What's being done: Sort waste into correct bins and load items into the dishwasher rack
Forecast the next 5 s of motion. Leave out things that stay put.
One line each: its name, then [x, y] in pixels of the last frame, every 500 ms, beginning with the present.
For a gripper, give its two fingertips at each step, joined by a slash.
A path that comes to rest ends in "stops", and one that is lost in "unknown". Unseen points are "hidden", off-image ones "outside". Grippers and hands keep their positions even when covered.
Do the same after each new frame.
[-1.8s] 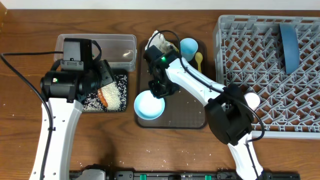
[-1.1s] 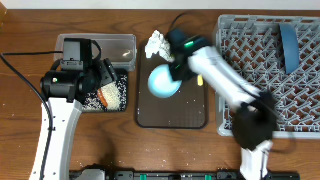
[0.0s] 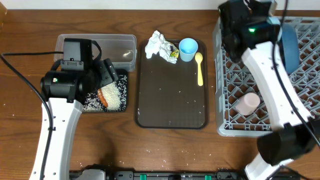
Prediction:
light blue bowl: [266, 29] [253, 22] [246, 32] [239, 36] [233, 46] hidden hidden [230, 46] stops
dark blue plate: [289, 48] [289, 48] [289, 48] [289, 48] [289, 48] [289, 48] [289, 48] [289, 48] hidden hidden [282, 51]
robot's left gripper: [89, 80]/[111, 71] [89, 80]/[111, 72] [89, 80]/[112, 72] [89, 80]/[112, 72] [88, 81]/[113, 72] [88, 82]/[113, 74] [88, 83]/[114, 76] [124, 66]/[147, 69] [159, 33]/[180, 41] [171, 39]/[187, 46] [173, 45]/[184, 49]
robot's right gripper: [276, 31]/[276, 31] [260, 19]/[260, 19] [253, 26]/[253, 26] [232, 30]/[240, 24] [223, 33]/[237, 22] [194, 36]/[221, 23] [190, 40]/[202, 39] [193, 35]/[209, 36] [208, 37]/[227, 39] [240, 34]/[260, 38] [241, 36]/[260, 40]

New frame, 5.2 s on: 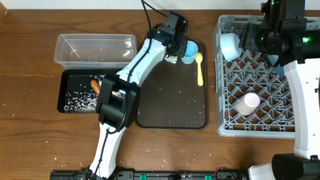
light blue cup: [189, 52] [178, 49] [167, 45] [174, 51] [178, 54] [185, 55] [186, 49] [187, 45] [187, 41] [185, 39] [199, 35]
silver and yellow-green wrapper: [175, 53] [180, 50] [184, 48] [185, 48] [185, 48] [185, 48] hidden hidden hidden [185, 48] [185, 48]
dark blue plate: [282, 51] [277, 53] [273, 54] stops
robot's left gripper: [176, 46]/[181, 48] [174, 53]/[174, 53] [149, 41]/[150, 41] [161, 50]/[162, 50] [167, 54]/[168, 54] [175, 53]/[175, 53] [174, 48]/[175, 48] [176, 44]/[176, 44] [177, 40]/[177, 40] stops
robot's right gripper: [241, 36]/[261, 40] [241, 36]/[261, 40] [224, 37]/[243, 38] [199, 46]/[211, 38] [210, 61]/[209, 50] [206, 61]/[203, 44] [208, 38]/[223, 27] [212, 37]/[225, 28] [190, 49]/[198, 37] [186, 48]/[191, 40] [193, 43]/[197, 34]

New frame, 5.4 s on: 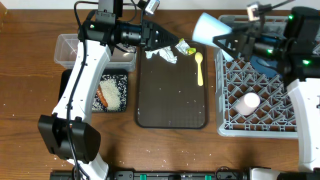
light blue cup: [211, 31] [248, 64] [275, 90] [279, 99] [275, 101] [274, 102] [274, 102] [274, 102] hidden hidden [274, 102]
robot's left gripper: [175, 40]/[177, 39] [155, 54]/[160, 52] [139, 63]/[146, 62] [140, 63]/[147, 62] [140, 63]/[147, 62] [140, 63]/[147, 62] [140, 63]/[147, 62] [147, 63]/[156, 65] [124, 61]/[136, 59] [115, 63]/[129, 59] [114, 63]/[128, 59]
robot's right gripper: [216, 39]/[221, 36] [254, 69]/[268, 72] [276, 93]/[293, 101] [274, 96]/[289, 104] [272, 96]/[286, 103] [267, 95]/[289, 106] [268, 81]/[290, 93] [235, 48]/[262, 51] [192, 43]/[211, 43] [189, 54]/[205, 54] [190, 62]/[204, 62]

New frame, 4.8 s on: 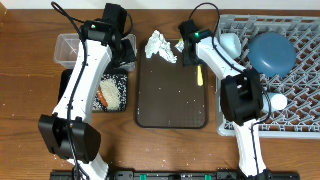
yellow spoon: [199, 68] [199, 68] [199, 68] [198, 68] [197, 76] [191, 76] [191, 76] [191, 77] [192, 78] [197, 73] [226, 66]
robot's right gripper: [190, 63]/[205, 62] [192, 62]/[201, 61] [195, 63]/[200, 63] [198, 65]/[199, 65] [197, 72]/[198, 72] [188, 62]/[197, 61] [185, 67]/[194, 65] [185, 66]/[189, 65] [187, 68]/[191, 67] [191, 60]/[196, 59] [230, 42]/[236, 42]

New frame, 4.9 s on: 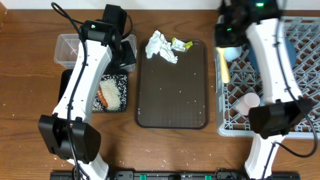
yellow spoon: [223, 64] [236, 75] [228, 86] stops
crumpled white napkin: [161, 47] [161, 47] [161, 47] [161, 47] [161, 47] [161, 47] [159, 51] [149, 41] [125, 35] [109, 51] [105, 52]
robot's left gripper: [113, 65]/[128, 61] [113, 65]/[128, 61] [113, 65]/[128, 61] [124, 52]/[144, 50] [150, 33]/[173, 39] [150, 41]/[170, 46] [160, 55]/[161, 55] [158, 38]/[158, 38] [112, 31]/[115, 31] [102, 39]/[117, 37] [125, 25]/[144, 25]
robot's right gripper: [221, 43]/[226, 43] [230, 60]/[236, 59] [226, 64]/[235, 64] [212, 51]/[232, 50] [216, 47]/[245, 43] [222, 54]/[251, 50] stops

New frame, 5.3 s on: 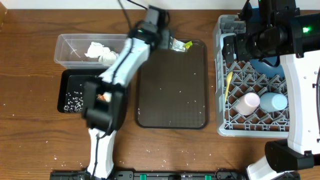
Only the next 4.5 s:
silver and yellow-green wrapper: [181, 45] [181, 45] [181, 45] hidden hidden hidden [122, 50] stops
robot's left gripper: [152, 36]/[170, 40] [163, 38]/[181, 45] [170, 44]/[188, 51] [175, 49]/[175, 49] [147, 26]/[148, 26] [102, 46]/[108, 46] [87, 41]/[109, 40] [63, 45]/[93, 42] stops
robot's right gripper: [223, 53]/[253, 48] [223, 53]/[253, 49] [223, 54]/[254, 50] [223, 54]/[254, 50] [223, 54]/[254, 50] [223, 53]/[253, 49] [224, 50]/[253, 46] [256, 76]/[297, 70] [273, 94]/[319, 88] [250, 71]/[286, 69]

